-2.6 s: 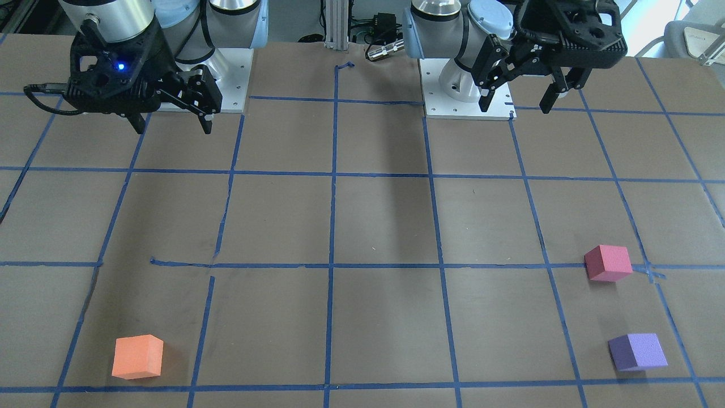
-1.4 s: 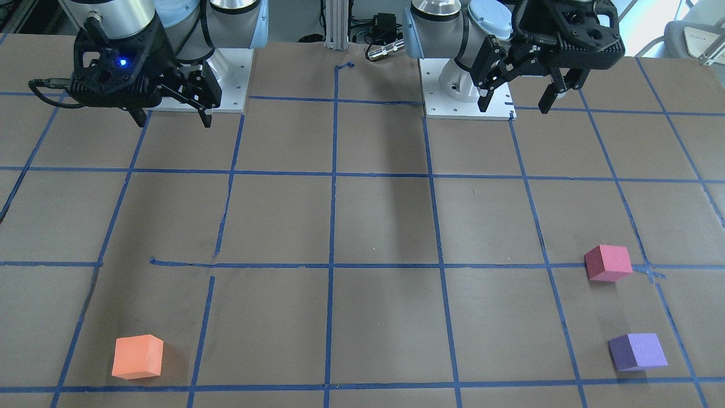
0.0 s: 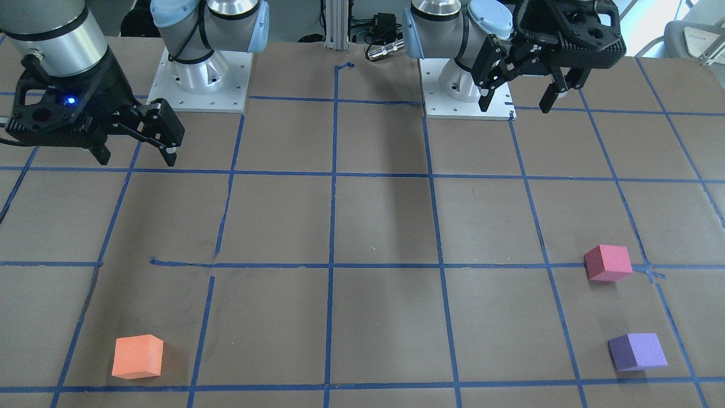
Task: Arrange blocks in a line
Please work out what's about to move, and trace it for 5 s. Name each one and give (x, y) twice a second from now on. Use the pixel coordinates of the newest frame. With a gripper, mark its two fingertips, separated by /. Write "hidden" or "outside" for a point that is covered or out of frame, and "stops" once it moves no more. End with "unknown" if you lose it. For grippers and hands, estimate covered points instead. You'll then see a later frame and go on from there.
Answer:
orange block: (138, 357) (138, 357) (138, 357) (138, 357) (138, 357) (138, 357) (137, 358) (134, 363) (136, 367) (219, 356) (294, 346)
robot's right gripper: (174, 161)/(112, 159) (160, 192)/(99, 192) (162, 275)/(105, 276) (155, 310)/(101, 313) (149, 336)/(96, 342) (154, 347)/(102, 354) (162, 351)/(112, 359) (154, 355)/(123, 361) (160, 367)/(128, 373) (255, 353)/(225, 354) (310, 338)/(281, 338)

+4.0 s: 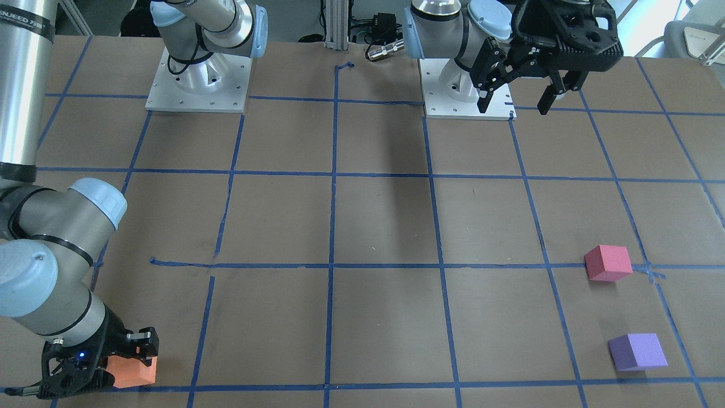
orange block: (131, 367) (215, 357) (293, 346) (310, 337) (328, 329) (344, 321) stops
robot's left gripper: (537, 112)/(483, 110) (537, 113)/(482, 111) (537, 112)/(482, 110) (537, 112)/(483, 110) (537, 112)/(482, 111) (532, 120)/(478, 118) (530, 123)/(477, 122) (519, 137)/(464, 133) (464, 209)/(411, 204) (399, 272)/(350, 266) (369, 302)/(322, 297)
robot's right gripper: (157, 367)/(124, 373) (251, 354)/(220, 356) (307, 339)/(278, 339) (344, 326)/(318, 324) (356, 321)/(330, 318) (365, 318)/(324, 313) (363, 297)/(315, 293) (297, 260)/(241, 264) (218, 247)/(158, 256) (175, 251)/(113, 268) (166, 252)/(104, 269)

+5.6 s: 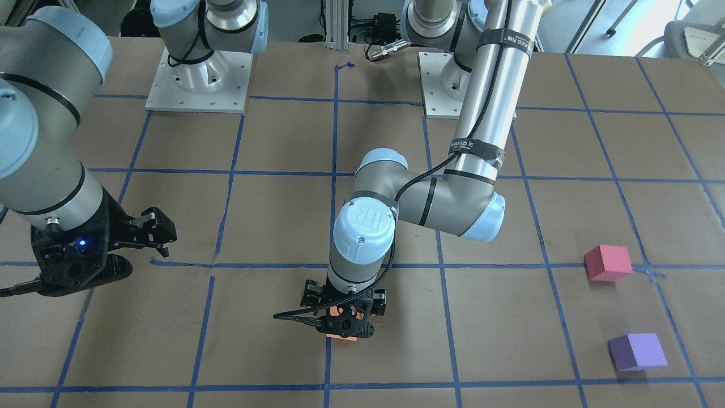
orange block: (344, 318) (408, 326) (473, 333) (536, 335) (600, 322) (633, 313) (640, 307) (636, 305) (628, 304) (621, 303) (618, 303)
robot's left gripper: (359, 317)/(315, 312) (356, 320)/(326, 316) (430, 335)/(402, 333) (545, 329)/(517, 329) (611, 315)/(583, 316) (646, 303)/(620, 303) (645, 300)/(621, 300) (635, 304)/(612, 304) (626, 305)/(604, 304) (621, 303)/(599, 302) (633, 299)/(596, 298)

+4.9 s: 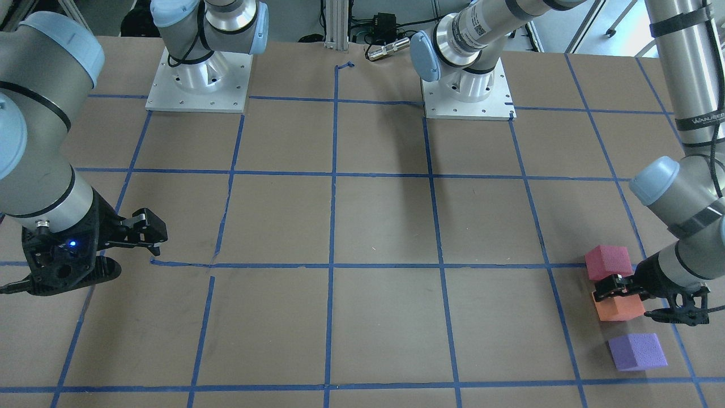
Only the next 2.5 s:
robot's left gripper: (629, 299)/(595, 299) (651, 269)/(608, 267) (606, 239)/(553, 228) (534, 194)/(478, 183) (535, 159)/(476, 152) (548, 149)/(488, 144)
robot's right gripper: (155, 251)/(94, 266) (156, 251)/(95, 266) (155, 234)/(93, 247) (182, 170)/(117, 172) (199, 145)/(132, 147) (197, 144)/(131, 146)

